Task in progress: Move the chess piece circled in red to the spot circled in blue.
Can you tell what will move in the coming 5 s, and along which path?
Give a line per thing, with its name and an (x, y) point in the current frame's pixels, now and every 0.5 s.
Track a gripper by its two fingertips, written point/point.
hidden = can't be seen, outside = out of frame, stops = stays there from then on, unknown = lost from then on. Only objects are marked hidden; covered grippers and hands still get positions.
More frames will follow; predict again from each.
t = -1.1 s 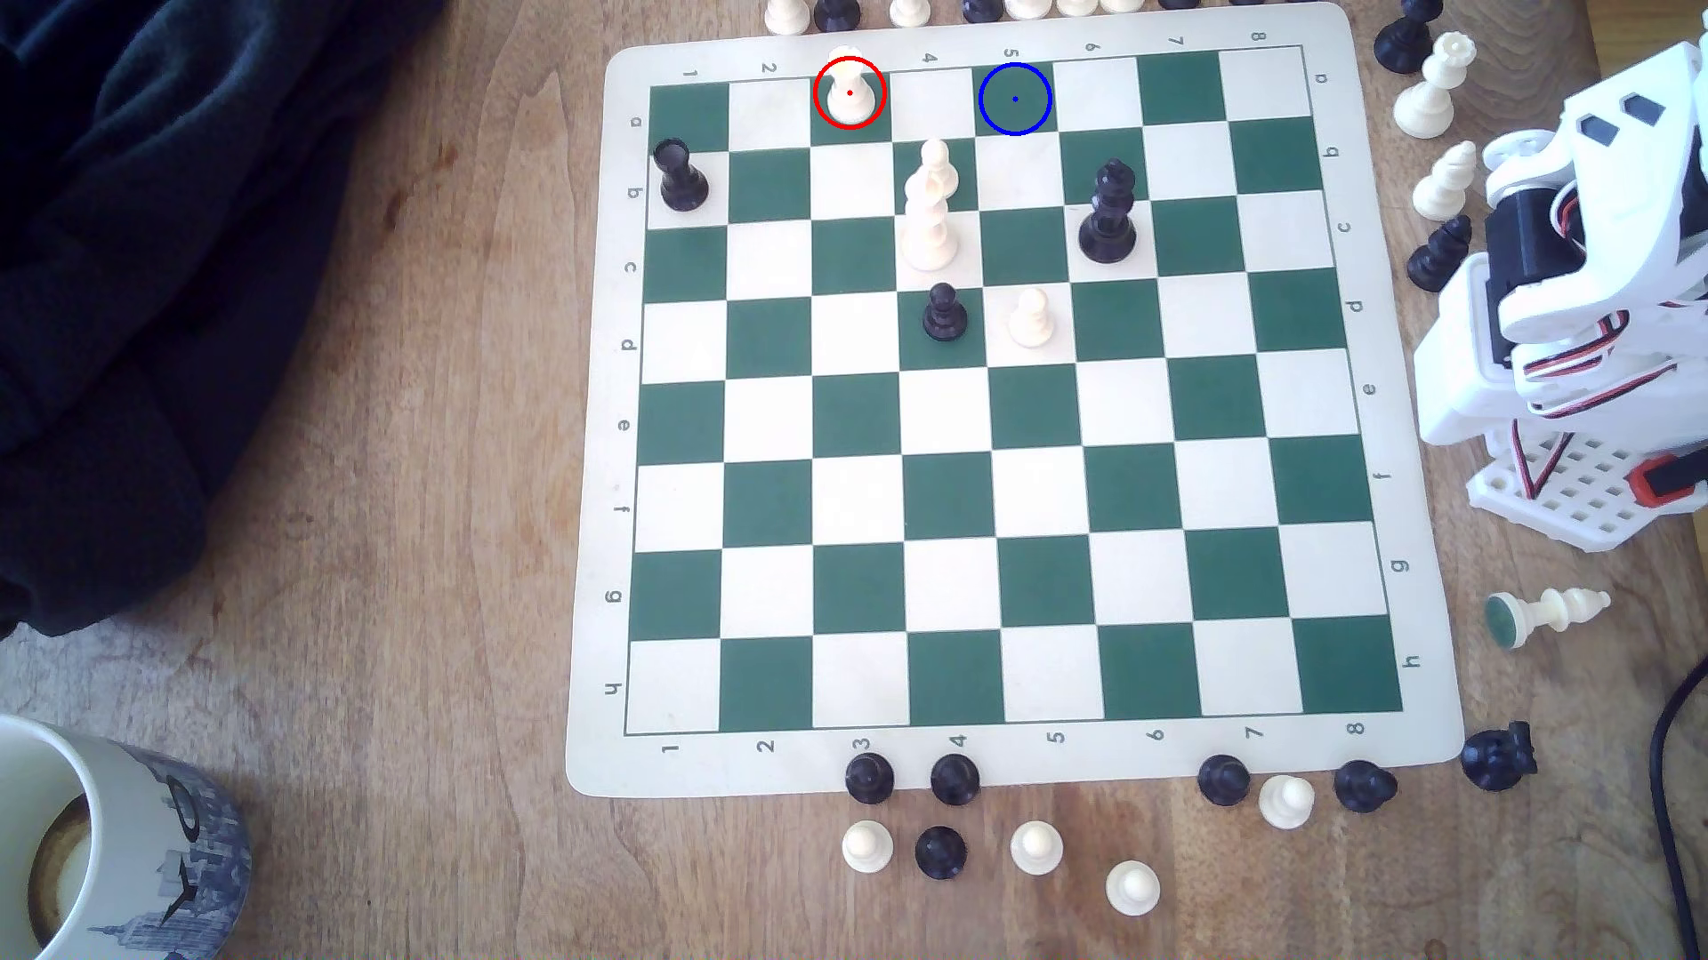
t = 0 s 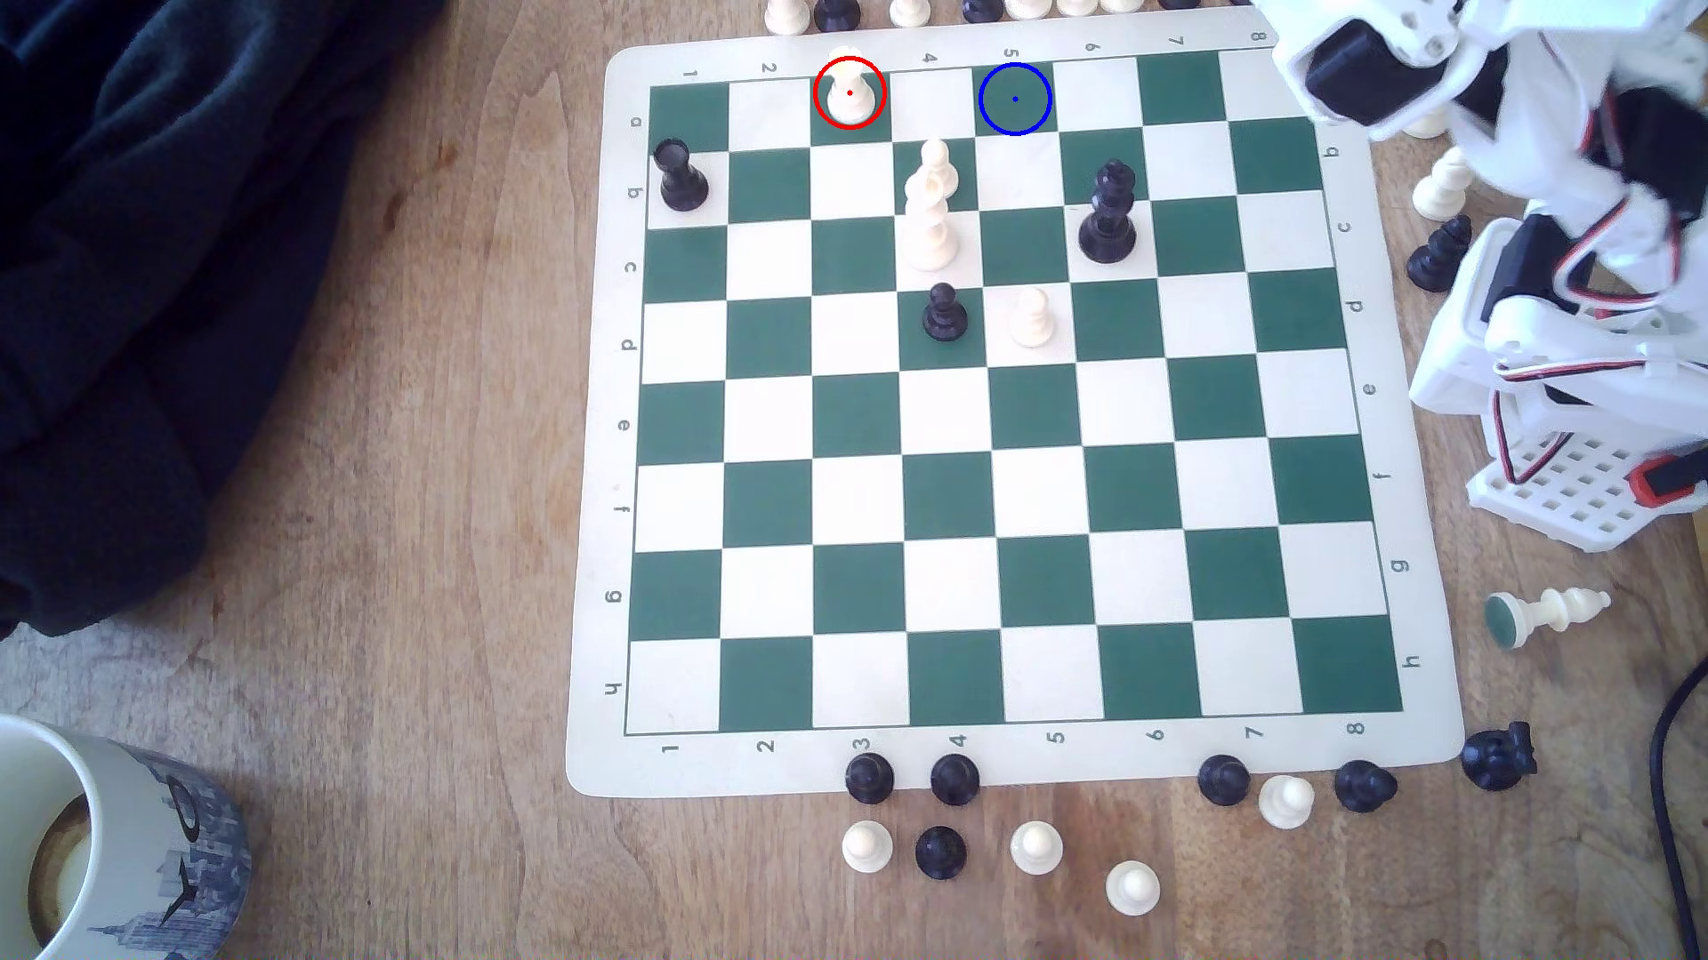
white pawn: (849, 93) (849, 93) (849, 93) (849, 93) (849, 93) (849, 93) (849, 93) (849, 93) (849, 93) (846, 91) (853, 57)
gripper: outside (1025, 21)/(1029, 28) (915, 26)/(944, 59) (868, 72)/(898, 100) (882, 82)/(914, 112) (862, 87)/(893, 117) (859, 98)/(892, 129) (849, 74)/(880, 107) (839, 76)/(868, 107) (827, 74)/(843, 90) (838, 38)/(854, 55)

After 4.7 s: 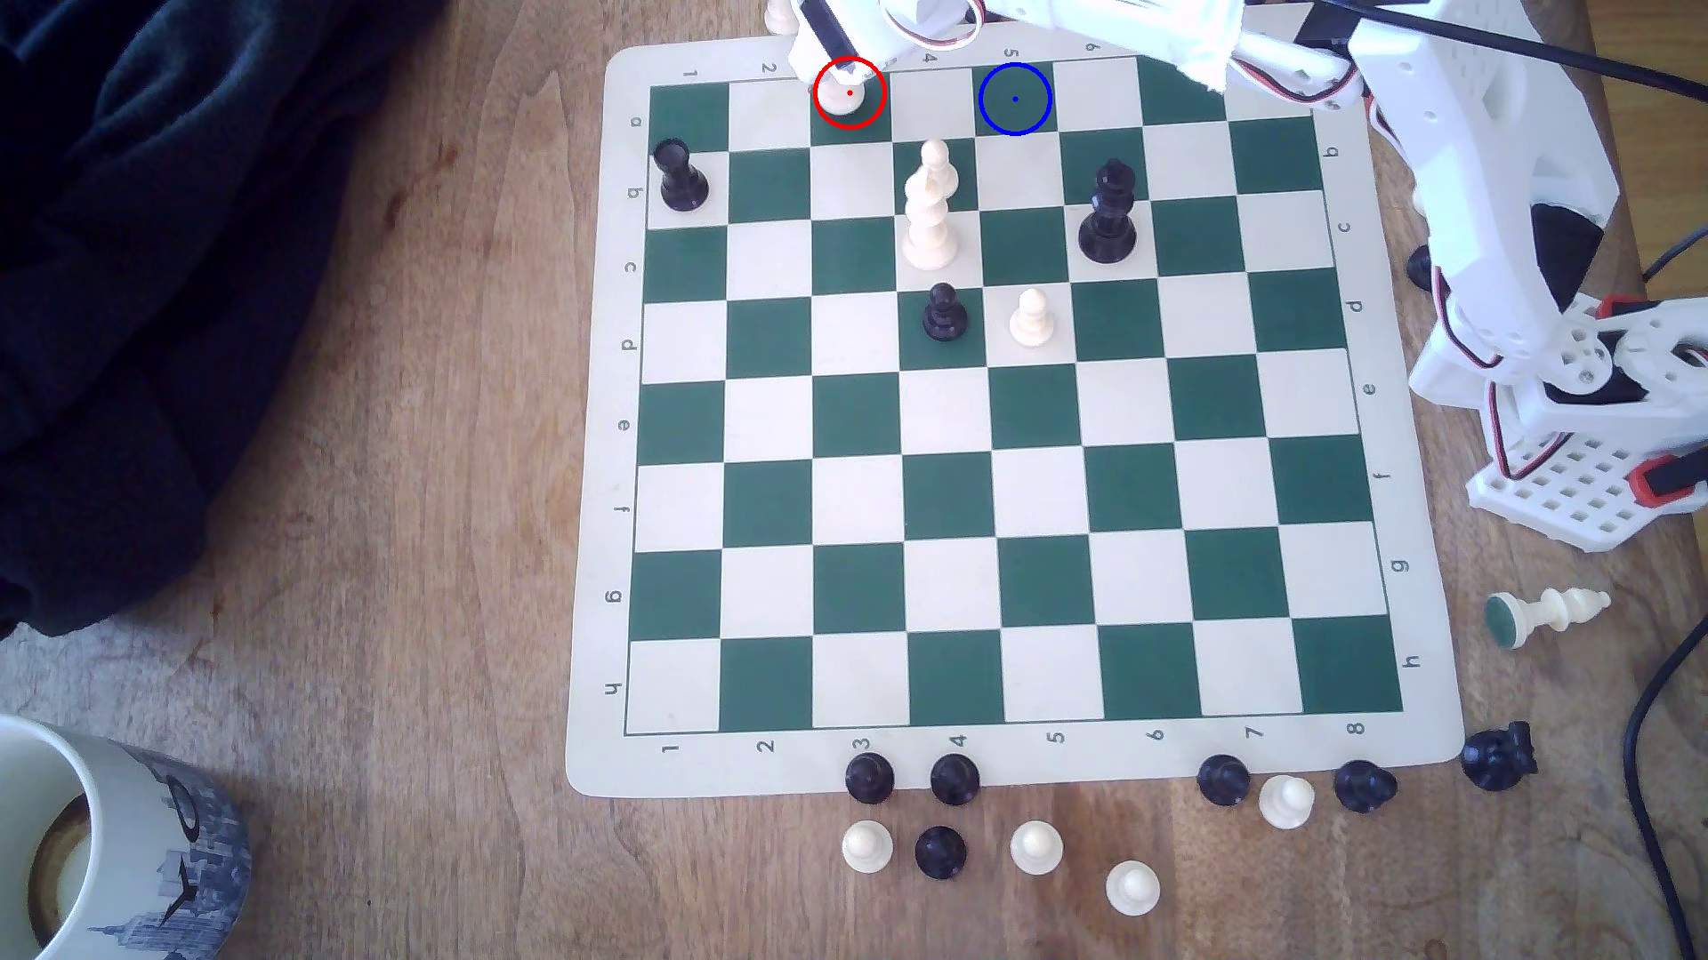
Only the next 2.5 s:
white pawn: (841, 85) (862, 37) (922, 48) (982, 60) (1007, 74) (1009, 88)
gripper: (823, 70)/(839, 86) (855, 14)/(870, 32) (957, 19)/(972, 36) (993, 43)/(1006, 60) (992, 64)/(1006, 80) (996, 70)/(1011, 88)

